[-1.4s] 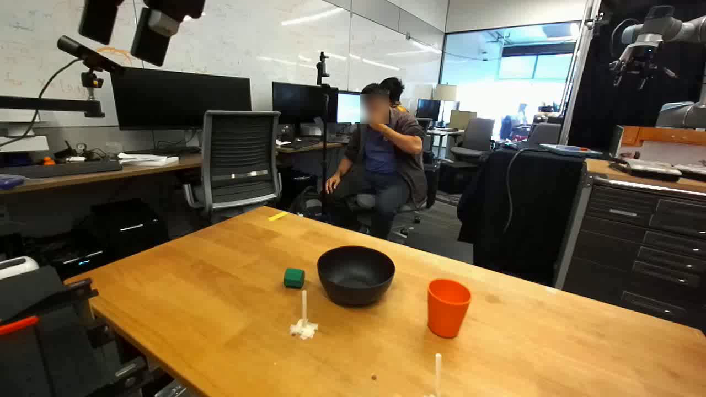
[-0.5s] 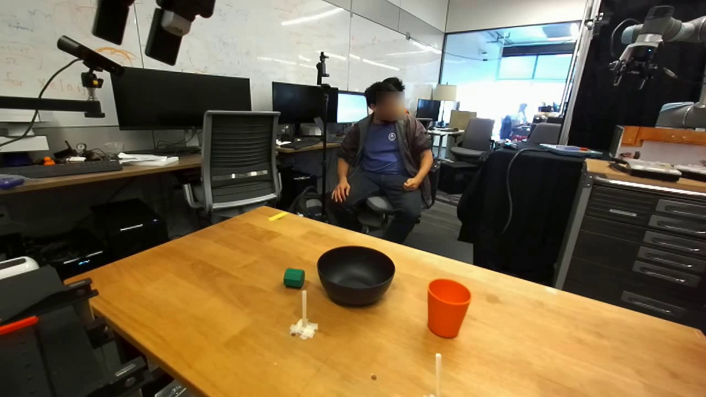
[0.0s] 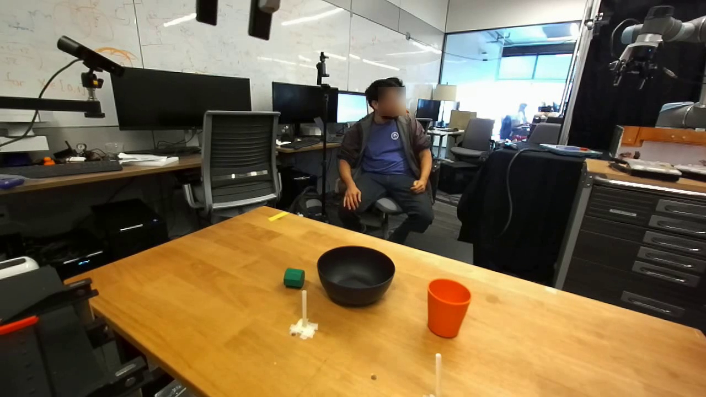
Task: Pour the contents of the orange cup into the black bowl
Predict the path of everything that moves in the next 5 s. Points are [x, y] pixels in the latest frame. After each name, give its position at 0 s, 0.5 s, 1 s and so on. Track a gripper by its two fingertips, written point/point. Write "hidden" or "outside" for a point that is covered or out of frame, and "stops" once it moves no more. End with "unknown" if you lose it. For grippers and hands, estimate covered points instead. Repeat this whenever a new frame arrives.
gripper: [258, 37]/[208, 25] [349, 8]/outside [412, 12]/[363, 1] [467, 41]/[416, 28] [499, 78]/[446, 61] [504, 73]/[451, 57] [503, 91]/[451, 75] [522, 159]/[472, 143] [526, 213]/[477, 194] [517, 256]/[470, 232] [507, 294]/[461, 267]

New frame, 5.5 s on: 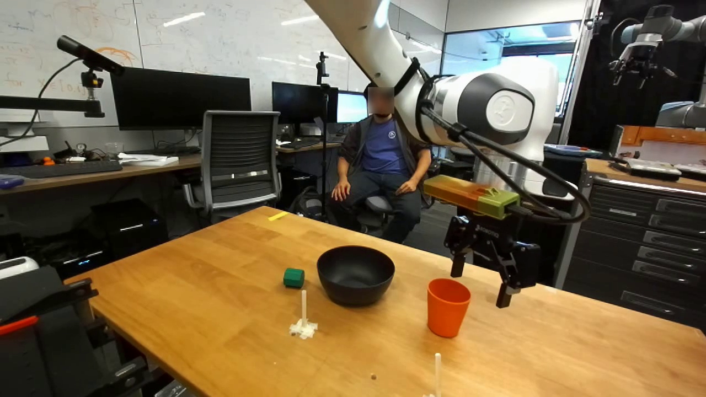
orange cup: [448, 308] [448, 308] [448, 308] [448, 308] [448, 306] [452, 304] [458, 300] [458, 294] [448, 297] [436, 298] [421, 285]
gripper: [501, 306]/[457, 279] [492, 320]/[450, 292] [484, 326]/[449, 301] [470, 318]/[458, 310] [466, 308]/[462, 306] [469, 304]/[466, 302] [475, 300]/[472, 298] [477, 292]/[475, 291] [463, 296]/[461, 295] [451, 295]/[449, 294] [430, 283]/[428, 282]

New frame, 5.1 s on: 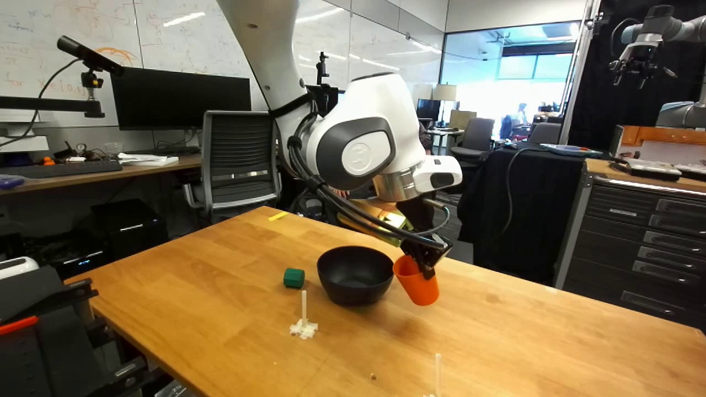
orange cup: [417, 280] [412, 262] [393, 253] [383, 244] [378, 241] [377, 238] [383, 235] [392, 237] [397, 244] [390, 243] [379, 237]
gripper: [428, 277]/[426, 276] [423, 257]/[421, 257] [400, 250]/[399, 249] [385, 240]/[384, 239] [383, 240]/[381, 240] [381, 241]/[380, 240] [386, 238]/[384, 238] [401, 238]/[399, 237] [408, 248]/[406, 247] [398, 245]/[396, 245] [389, 241]/[387, 240]

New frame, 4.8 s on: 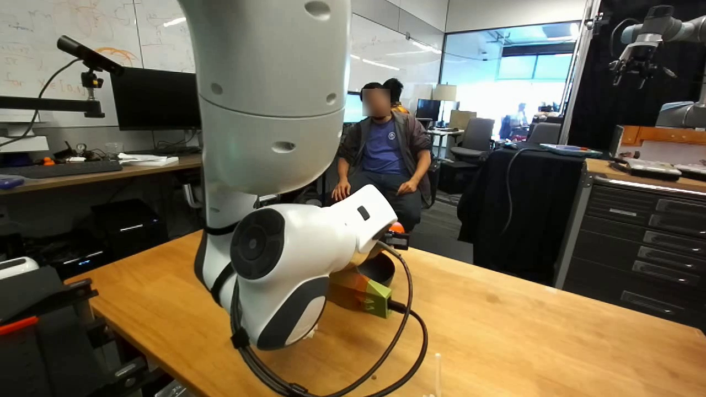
orange cup: [383, 235] [374, 240] [365, 244] [363, 240] [368, 230] [374, 220] [375, 214] [373, 207] [372, 197] [375, 192] [382, 193]
gripper: [391, 235]/[389, 235] [383, 255]/[380, 255] [372, 248]/[370, 248] [370, 238]/[368, 238] [373, 231]/[370, 232] [385, 215]/[383, 215] [385, 213]/[383, 214] [383, 203]/[380, 204] [380, 193]/[378, 194] [382, 188]/[380, 189] [388, 190]/[387, 191]

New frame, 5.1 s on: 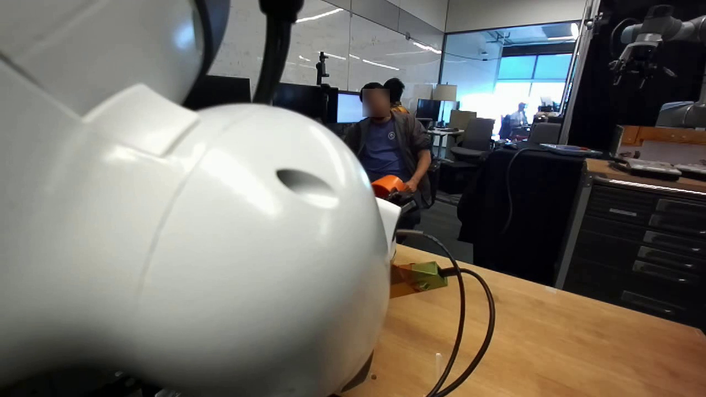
orange cup: [383, 193] [385, 199] [376, 202] [370, 193] [364, 180] [361, 160] [361, 115] [379, 104] [421, 131] [431, 142] [426, 155]
gripper: [391, 192]/[389, 193] [395, 201]/[393, 201] [386, 205]/[384, 206] [382, 208]/[379, 208] [374, 187]/[372, 186] [368, 163]/[366, 163] [366, 113]/[364, 112] [386, 101]/[384, 99] [434, 131]/[432, 128] [441, 128]/[439, 127] [443, 135]/[441, 135]

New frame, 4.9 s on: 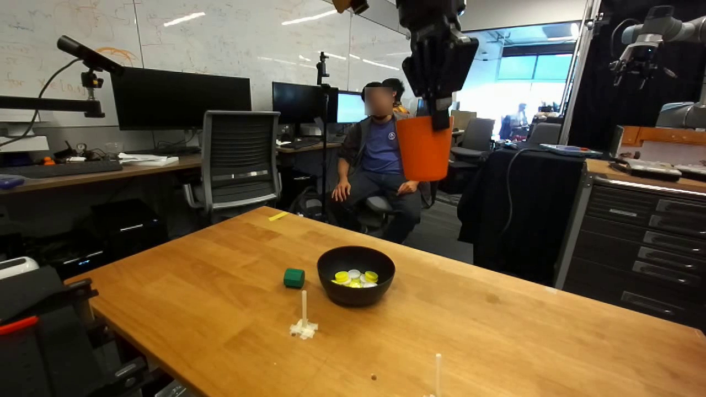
orange cup: [425, 148] [435, 206] [439, 225] [439, 239] [435, 257] [431, 274] [438, 288] [444, 299] stops
gripper: [443, 128]/[440, 128] [455, 200]/[452, 199] [460, 220]/[457, 219] [461, 234]/[457, 232] [453, 255]/[449, 253] [448, 269]/[445, 267] [456, 284]/[454, 283] [462, 302]/[459, 299] [475, 313]/[451, 294] [482, 283]/[441, 254] [498, 263]/[435, 237]

